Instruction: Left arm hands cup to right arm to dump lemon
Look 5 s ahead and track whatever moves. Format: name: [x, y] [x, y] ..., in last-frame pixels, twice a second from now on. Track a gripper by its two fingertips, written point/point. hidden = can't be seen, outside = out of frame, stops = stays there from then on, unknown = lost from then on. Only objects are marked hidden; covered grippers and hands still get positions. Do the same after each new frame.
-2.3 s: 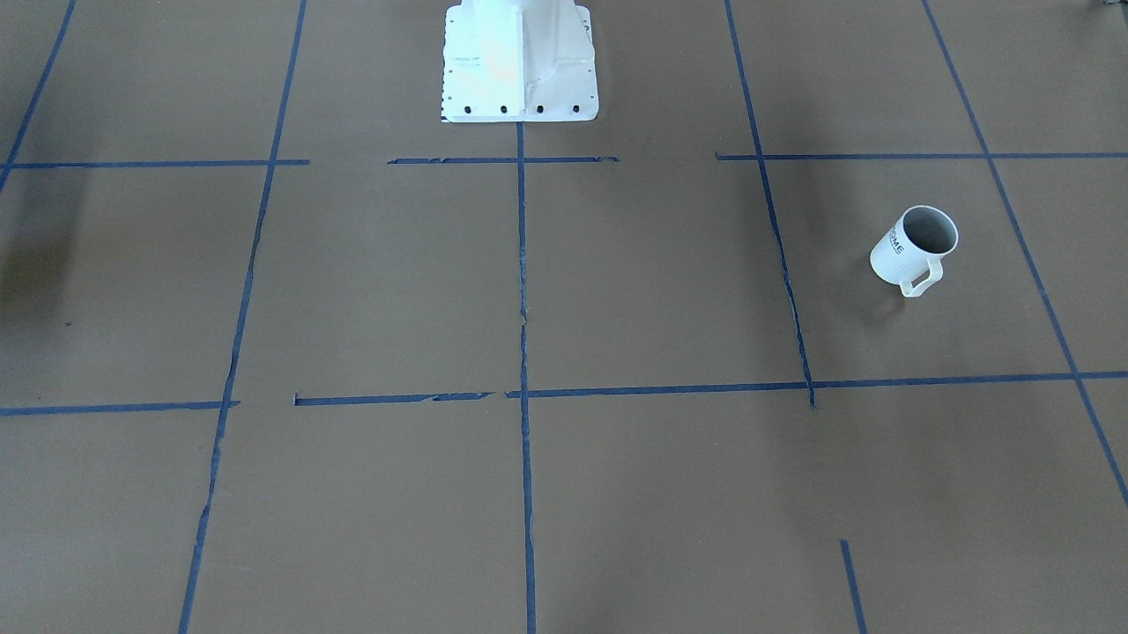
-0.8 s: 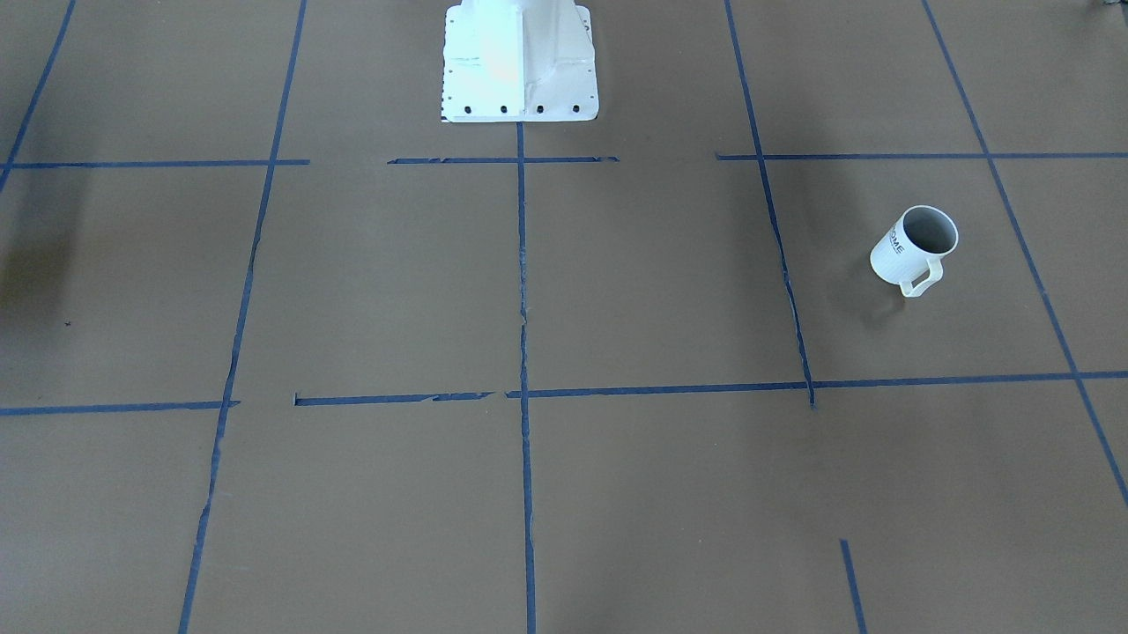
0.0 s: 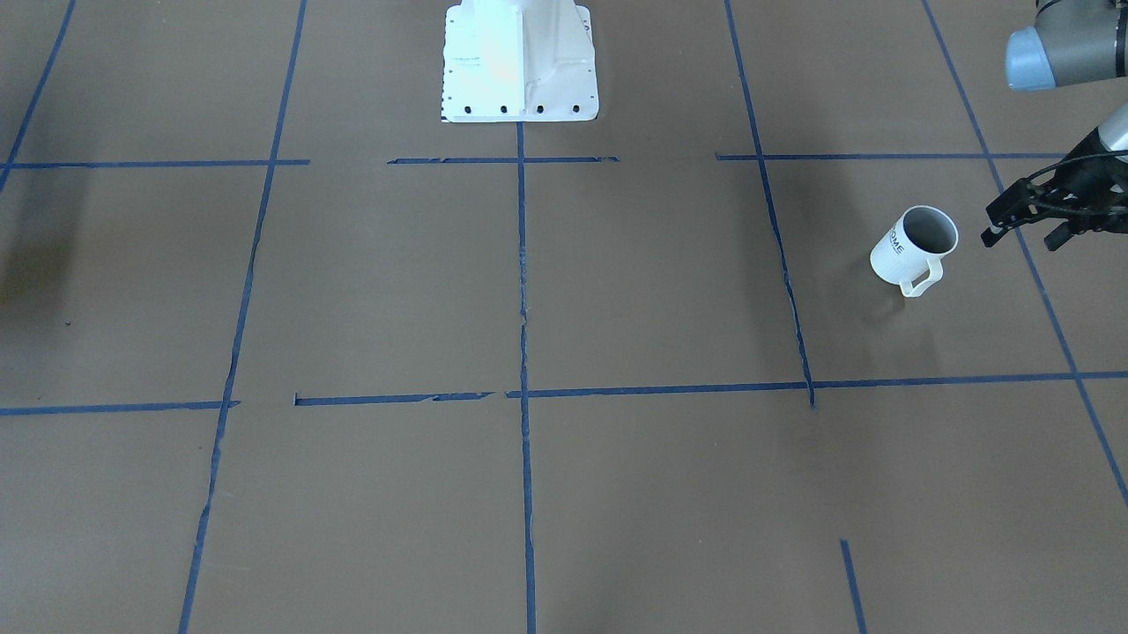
white mug: [913, 248] [913, 248] [912, 248] [896, 244] [880, 239] [847, 240] [776, 251] [706, 263] [644, 273] [609, 278] [578, 274]
robot's left gripper: [1047, 248]/[988, 244] [1007, 248]/[950, 247] [982, 244]/[929, 241] [949, 245]/[938, 244] [924, 226]/[922, 225] [891, 234]/[889, 234] [792, 234]/[789, 235] [722, 232]/[719, 234] [674, 247]/[672, 248] [634, 256]/[632, 257] [610, 250]/[608, 251]
robot's right gripper: outside outside outside outside outside outside [2, 300]/outside [133, 294]/[61, 353] [303, 239]/[248, 301] [471, 198]/[422, 256] [526, 177]/[477, 229]

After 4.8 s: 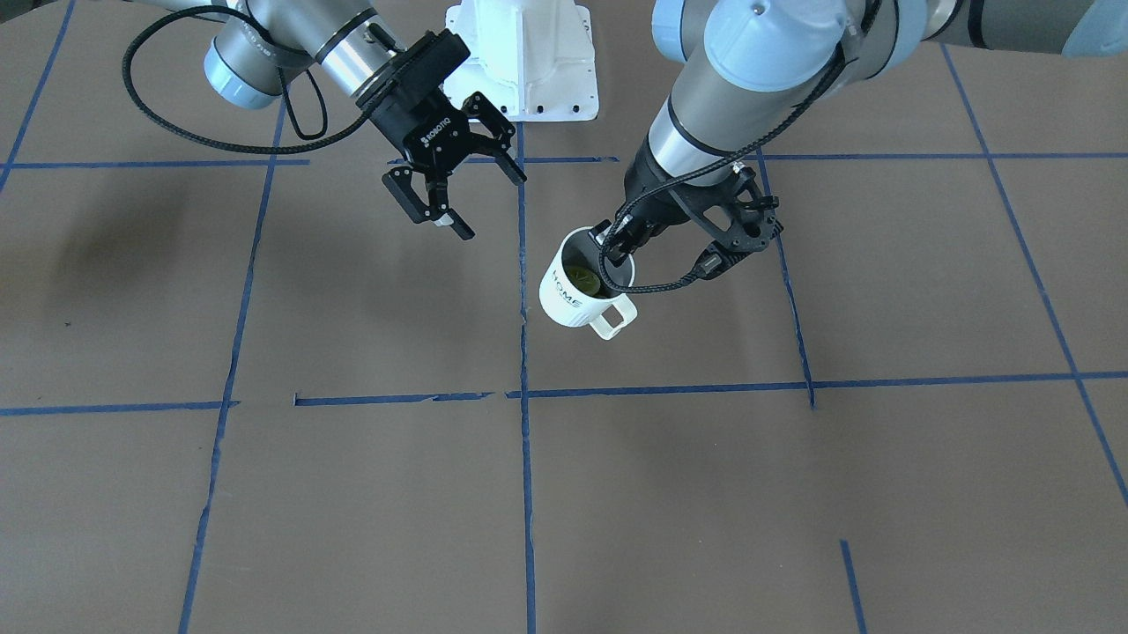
white mug: [585, 282] [563, 259] [539, 230] [520, 207] [509, 198] [504, 197] [499, 196] [457, 224] [344, 241] [172, 248] hidden
yellow-green lemon: [582, 280] [559, 258] [535, 227] [517, 205] [507, 197] [501, 195] [496, 194] [454, 222] [343, 240] [176, 249] hidden
robot's left gripper: [619, 256]/[616, 257] [595, 235]/[593, 236] [568, 203]/[565, 204] [552, 183]/[550, 185] [542, 172]/[539, 173] [540, 158]/[531, 162] [604, 138]/[545, 164] [684, 186]/[625, 208] [755, 226]/[690, 231] [814, 233]/[745, 234] [813, 222]/[745, 225]
robot's right gripper: [519, 181]/[470, 234] [529, 176]/[481, 227] [530, 175]/[483, 226] [531, 175]/[483, 226] [531, 175]/[484, 226] [528, 180]/[484, 226] [522, 186]/[479, 231] [506, 199]/[461, 242] [380, 268]/[317, 303] [222, 259]/[153, 287] [72, 253]/[5, 280]

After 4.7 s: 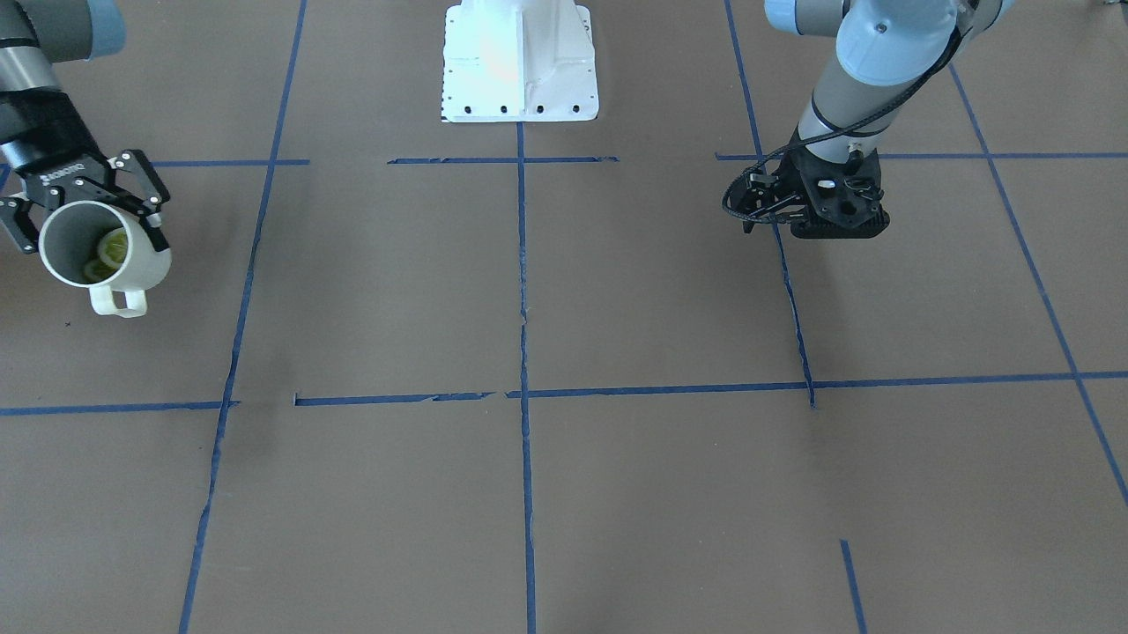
robot's left gripper: [819, 227]/[750, 227] [800, 218]/[734, 224] [780, 215]/[715, 222] [775, 214]/[711, 221] stops
robot's right gripper: [155, 253]/[86, 281] [28, 254]/outside outside outside outside outside outside outside outside outside outside

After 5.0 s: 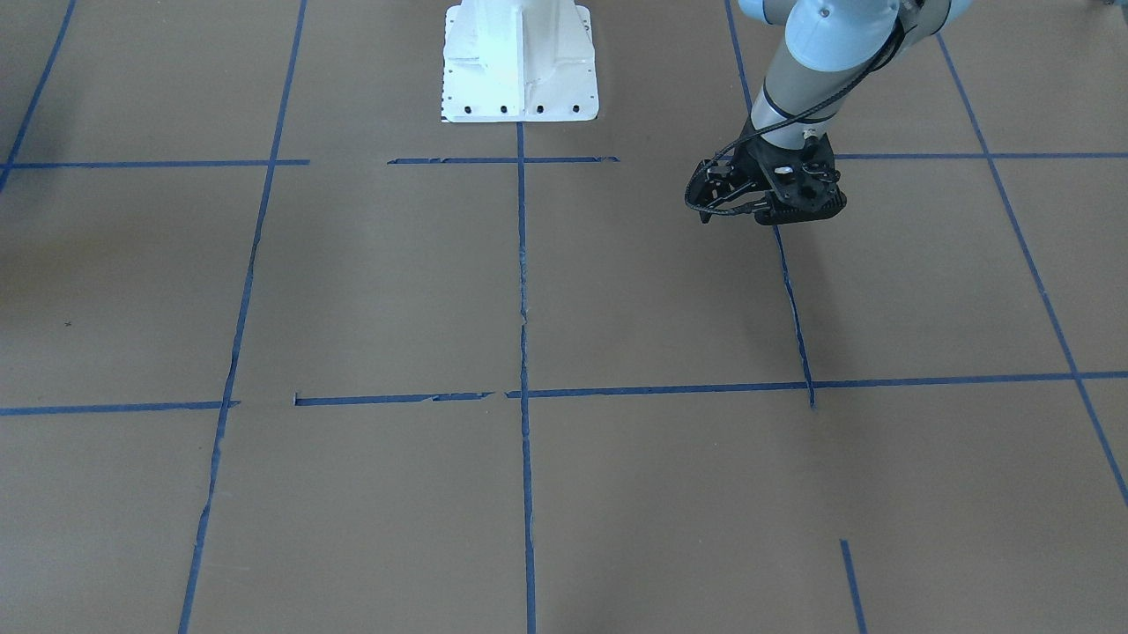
white mug: hidden hidden hidden hidden hidden hidden hidden hidden [2, 275] [114, 285] [271, 300]
robot's left gripper: [772, 211]/[707, 218] [771, 211]/[706, 218] [772, 212]/[707, 218] [772, 211]/[707, 218] [772, 212]/[707, 219] [771, 212]/[707, 219] [772, 213]/[708, 220] [771, 213]/[706, 219] [767, 212]/[702, 219] [749, 208]/[683, 212] [719, 188]/[653, 191]
robot's right gripper: outside outside outside outside outside outside outside outside outside [126, 285]/[57, 325] [316, 297]/[257, 342]

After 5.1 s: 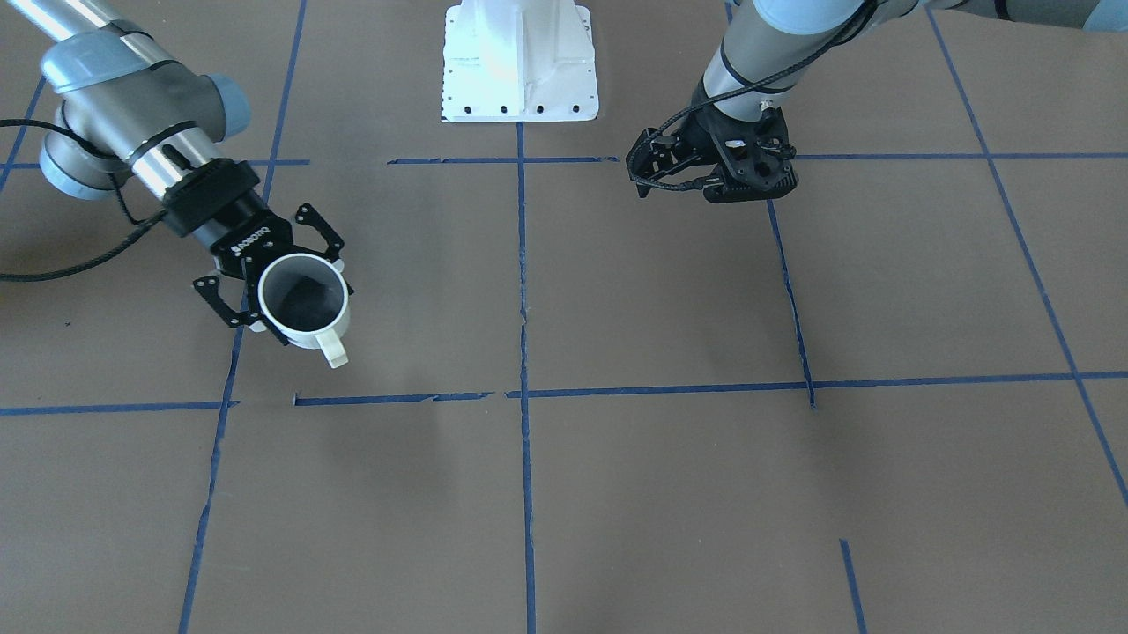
white mug: [305, 303] [398, 274] [492, 246] [516, 236] stops
robot's left gripper: [709, 186]/[643, 190] [669, 186]/[605, 203] [647, 199]/[583, 216] [629, 207]/[563, 226] [601, 210]/[535, 229] [592, 205]/[527, 224] [580, 208]/[533, 222] [575, 209]/[534, 221] [567, 211]/[539, 219] stops
robot's right gripper: [350, 295]/[293, 340] [488, 265]/[435, 304] [533, 241]/[483, 276] [546, 231]/[497, 266] stops

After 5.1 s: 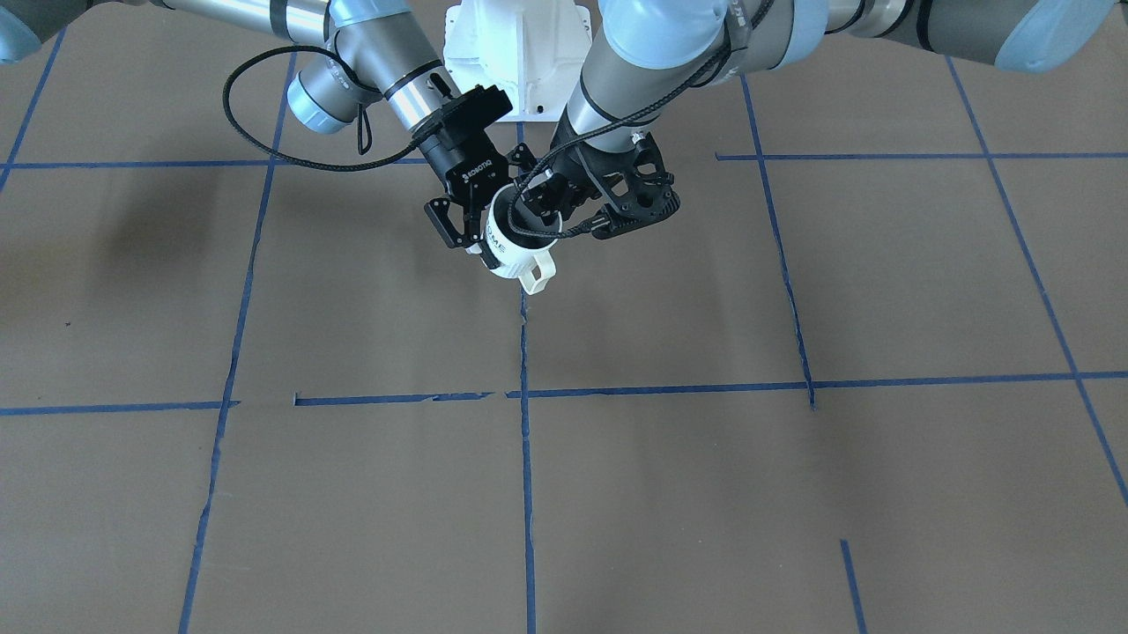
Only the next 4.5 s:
white mug: [520, 234] [519, 234] [518, 234] [518, 234] [518, 234] [531, 250] [545, 268] [560, 286] [657, 283] [773, 276]
robot's left gripper: [560, 213]/[544, 218] [553, 214]/[549, 215] [552, 213]/[549, 213] [551, 212]/[548, 213] [551, 213]/[548, 213] [555, 216]/[553, 217] [564, 226]/[561, 227] [586, 256]/[584, 257] [686, 293]/[684, 294] [819, 269]/[817, 270]

